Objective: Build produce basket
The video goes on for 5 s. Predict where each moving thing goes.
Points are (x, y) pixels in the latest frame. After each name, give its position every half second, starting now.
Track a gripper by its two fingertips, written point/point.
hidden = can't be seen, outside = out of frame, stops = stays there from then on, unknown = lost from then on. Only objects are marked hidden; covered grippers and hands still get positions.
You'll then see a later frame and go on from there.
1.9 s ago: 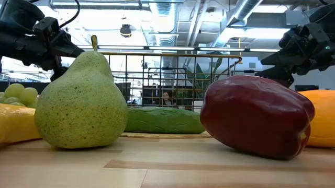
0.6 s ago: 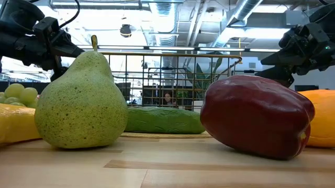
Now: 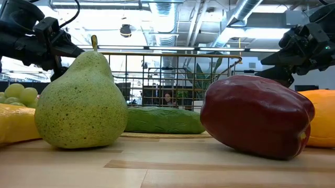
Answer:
robot's left gripper: (93, 77)/(91, 60) (93, 77)/(93, 59) (99, 27)/(92, 0) (89, 28)/(93, 8) (53, 59)/(52, 43) (46, 81)/(39, 69) (50, 87)/(40, 82) (53, 87)/(46, 82) (53, 96)/(41, 97) (46, 114)/(31, 122) (47, 112)/(38, 117)

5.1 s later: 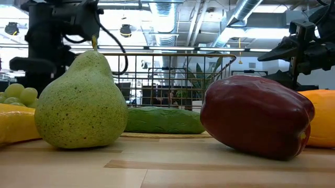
small orange-red tomato: hidden (50, 55) (134, 11) (178, 57) (185, 68) (187, 80) (179, 96) (173, 109) stops
robot's left gripper: (50, 109)/(42, 113) (61, 63)/(53, 61) (142, 23)/(147, 11) (180, 68)/(187, 62) (192, 81)/(198, 78) (195, 81)/(201, 75) (192, 59)/(197, 48) outside outside outside outside

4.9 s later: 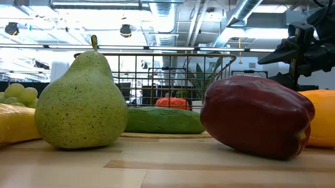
red pomegranate: hidden hidden hidden (132, 7) (156, 31) (192, 63) (198, 73) (175, 98) (164, 105) stops
robot's left gripper: outside outside outside (107, 8)/outside (155, 45)/(166, 29) (197, 70)/(205, 62) (200, 79)/(207, 69) (199, 71)/(207, 56) (162, 6)/outside outside outside

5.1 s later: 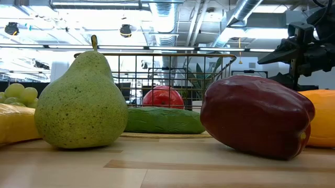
green pear: (82, 103) (82, 103) (82, 103) (74, 103) (78, 84) (115, 27) (152, 49) (189, 70) (195, 98) (194, 101) (194, 101)
robot's left gripper: outside (113, 13)/outside (113, 78)/(79, 51) (110, 93)/(85, 80) (120, 71)/(108, 58) outside (188, 29)/(193, 27) (194, 63)/(199, 61) (195, 78)/(202, 77) (198, 61)/(208, 55) outside

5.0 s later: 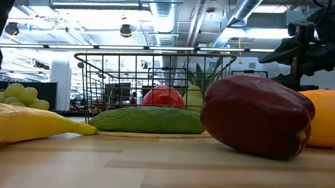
red pomegranate: (163, 105) (163, 105) (163, 105) (163, 105) (163, 105) (163, 105) (163, 105) (158, 105) (151, 104) (141, 104) (132, 104)
dark red apple: (258, 117) (258, 117) (257, 117) (264, 102) (276, 66) (247, 21) (200, 26) (184, 59) (185, 85) (182, 105) (176, 107)
robot's left gripper: outside outside (260, 99)/(258, 96) (248, 103)/(247, 105) (257, 84)/(265, 77) outside (179, 11)/(184, 8) (188, 65)/(191, 66) (196, 70)/(200, 65) (199, 6)/outside outside
robot's right gripper: (261, 63)/(261, 83) (263, 64)/(262, 85) (270, 63)/(268, 86) (272, 62)/(269, 85) (272, 62)/(269, 85) (272, 62)/(269, 85) (270, 64)/(268, 87) (270, 64)/(268, 87) (272, 60)/(270, 84) (302, 35)/(303, 55) outside

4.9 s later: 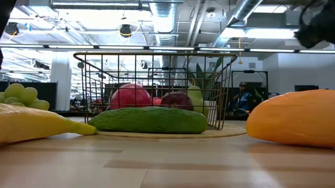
robot's left gripper: outside outside outside outside outside outside outside outside outside outside (134, 53)/(139, 39)

